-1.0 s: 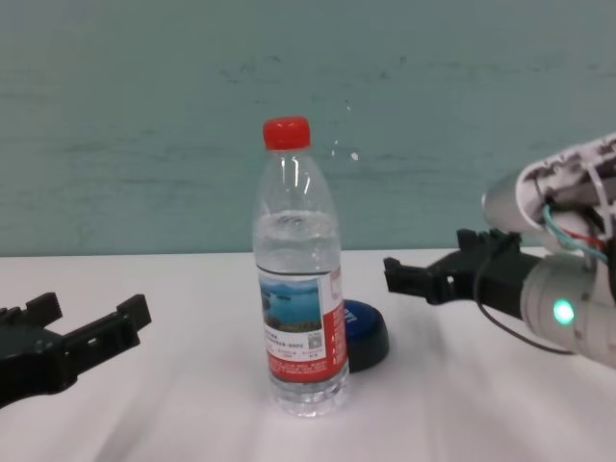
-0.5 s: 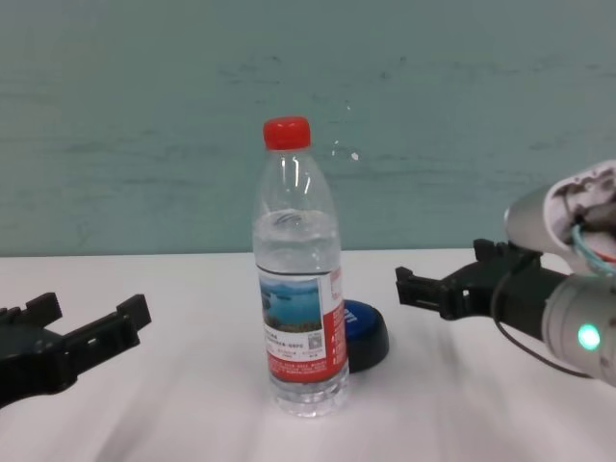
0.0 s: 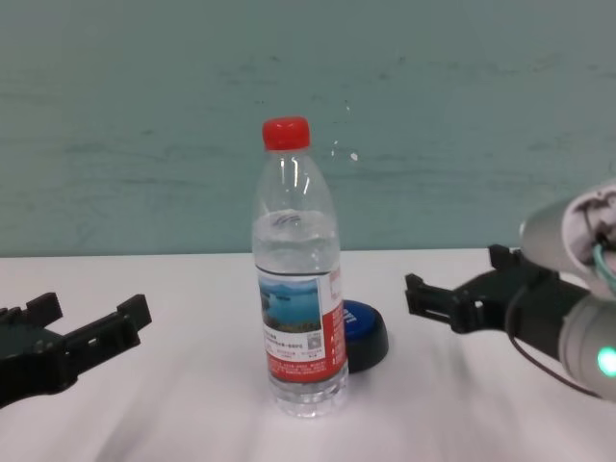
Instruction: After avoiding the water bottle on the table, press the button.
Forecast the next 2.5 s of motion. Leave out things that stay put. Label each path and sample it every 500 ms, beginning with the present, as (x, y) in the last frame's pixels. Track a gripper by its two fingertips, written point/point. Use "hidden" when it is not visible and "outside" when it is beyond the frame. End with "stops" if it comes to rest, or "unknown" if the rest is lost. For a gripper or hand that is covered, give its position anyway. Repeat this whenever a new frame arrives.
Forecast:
robot's right gripper: (401, 274)/(479, 250) (413, 287)/(495, 263) (423, 293)/(509, 270) stops

